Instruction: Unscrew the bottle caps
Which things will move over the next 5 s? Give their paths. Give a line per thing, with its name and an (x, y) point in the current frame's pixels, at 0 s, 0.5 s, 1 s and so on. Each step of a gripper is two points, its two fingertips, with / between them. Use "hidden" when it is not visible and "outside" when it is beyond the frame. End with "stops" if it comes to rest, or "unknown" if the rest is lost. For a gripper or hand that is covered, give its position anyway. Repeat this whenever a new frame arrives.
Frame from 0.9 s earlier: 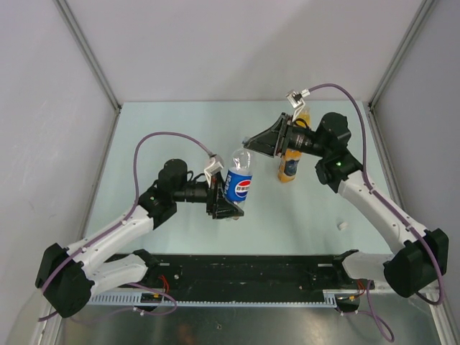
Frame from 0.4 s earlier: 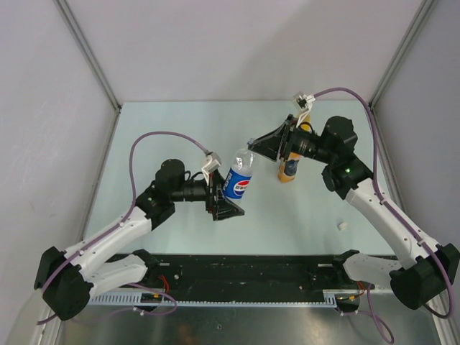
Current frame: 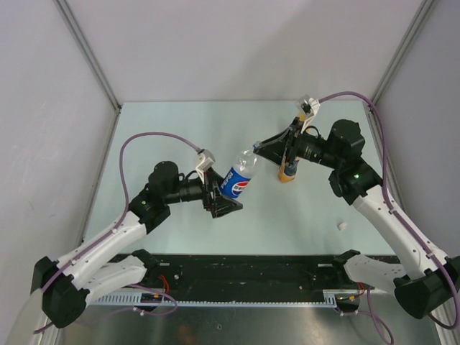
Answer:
clear Pepsi bottle with blue label: (239, 178) (239, 177) (244, 178) (257, 176) (271, 175) (274, 177) stops
robot's left gripper: (234, 187)/(242, 205) (224, 177)/(237, 195) (219, 174)/(234, 191) (217, 174)/(233, 191) (219, 175)/(234, 192) (220, 177)/(235, 193) (221, 177)/(235, 194) (220, 179)/(235, 196) (220, 180)/(235, 195) (216, 176)/(233, 188) (208, 173)/(228, 183)
robot's right gripper: (255, 149)/(259, 144) (258, 154)/(262, 149) (260, 157)/(264, 151) (267, 156)/(274, 152) (275, 153)/(283, 150) (274, 158)/(282, 154) (273, 159)/(281, 155) (266, 166)/(289, 154) (266, 158)/(288, 147) (277, 146)/(299, 140) (297, 136)/(322, 136)

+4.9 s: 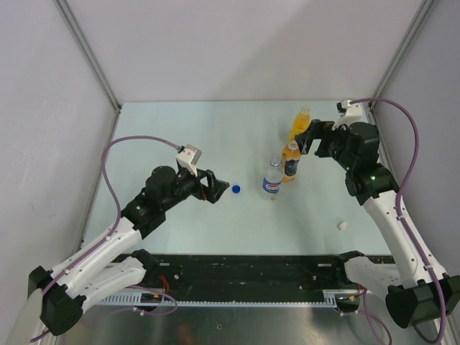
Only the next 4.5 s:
robot's left gripper: (208, 173)/(228, 183) (194, 168)/(218, 174) (181, 168)/(206, 170) (181, 172)/(206, 173) (180, 173)/(205, 173) (177, 174)/(202, 173) (174, 173)/(199, 171) (171, 171)/(197, 169) (169, 169)/(194, 167) (166, 164)/(192, 161)
robot's right gripper: (297, 136)/(322, 136) (317, 134)/(345, 138) (327, 149)/(354, 156) (325, 162)/(351, 170) (323, 165)/(349, 173) (324, 163)/(349, 172) (324, 163)/(348, 171) (323, 162)/(348, 170) (326, 154)/(351, 163) (329, 148)/(355, 157)

